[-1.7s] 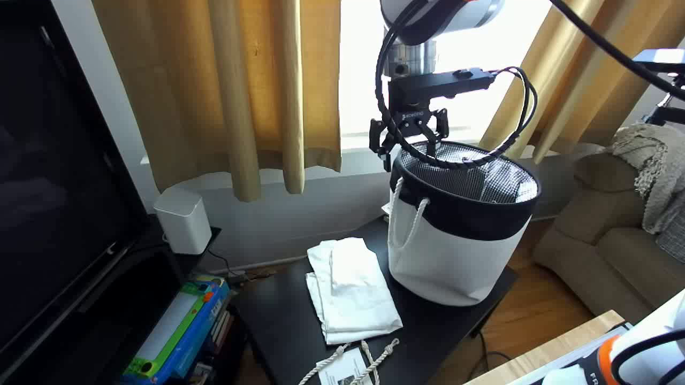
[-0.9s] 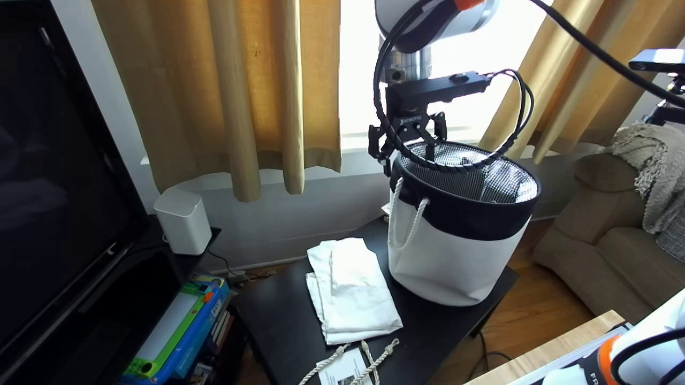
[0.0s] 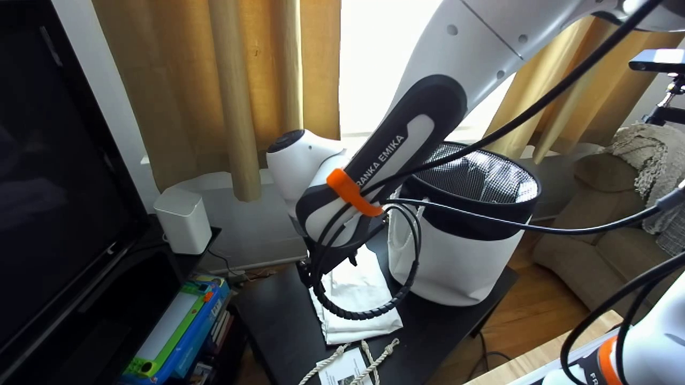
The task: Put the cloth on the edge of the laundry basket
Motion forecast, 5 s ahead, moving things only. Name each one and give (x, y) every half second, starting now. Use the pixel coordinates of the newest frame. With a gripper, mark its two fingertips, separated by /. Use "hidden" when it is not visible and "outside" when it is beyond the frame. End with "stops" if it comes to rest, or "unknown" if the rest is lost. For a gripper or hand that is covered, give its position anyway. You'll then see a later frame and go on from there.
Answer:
gripper: (353, 263)/(324, 287) (350, 265)/(322, 288) (350, 280)/(324, 303) (341, 303)/(318, 327) (340, 306)/(318, 330) (343, 314)/(324, 340) (337, 322)/(320, 349) (333, 327)/(323, 345) (333, 327)/(331, 331) (337, 319)/(331, 332) (339, 326)/(338, 328)

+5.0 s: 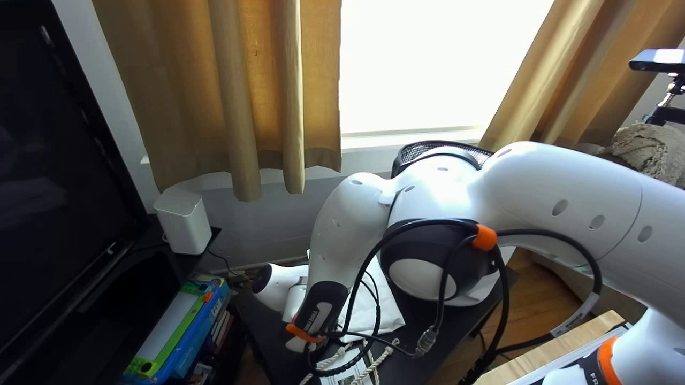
white cloth: (353, 291) (354, 285) (354, 276) (353, 268) (350, 253) (353, 242) (371, 225) (378, 218) (386, 209) (406, 182) (424, 159)
gripper: (339, 326)/(338, 328) (340, 301)/(339, 302) (354, 251)/(353, 252) (354, 246)/(354, 248) (356, 216)/(356, 218) (375, 190)/(374, 192) (390, 175)/(389, 177) (392, 167)/(391, 169) (409, 144)/(408, 146) (433, 96)/(432, 99) (465, 71)/(464, 73)

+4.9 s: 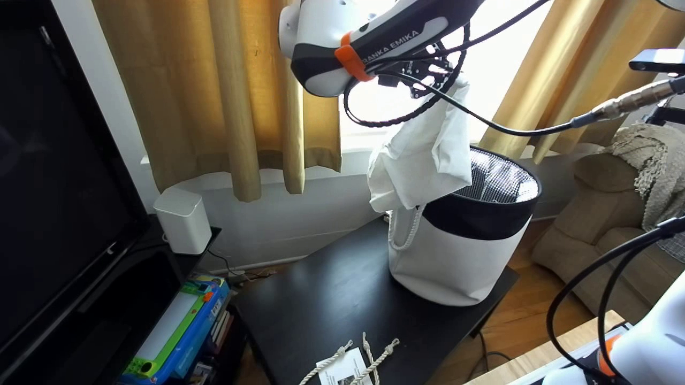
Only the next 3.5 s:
white cloth: (424, 158) (423, 164) (423, 169) (420, 176) (417, 181) (413, 184) (406, 185) (405, 185)
gripper: (461, 73)/(461, 75) (473, 73)/(472, 75) (465, 85)/(465, 87) (457, 119)/(456, 121) (466, 135)/(465, 137) (468, 137)/(463, 146) (470, 129)/(452, 151) (461, 115)/(432, 134)

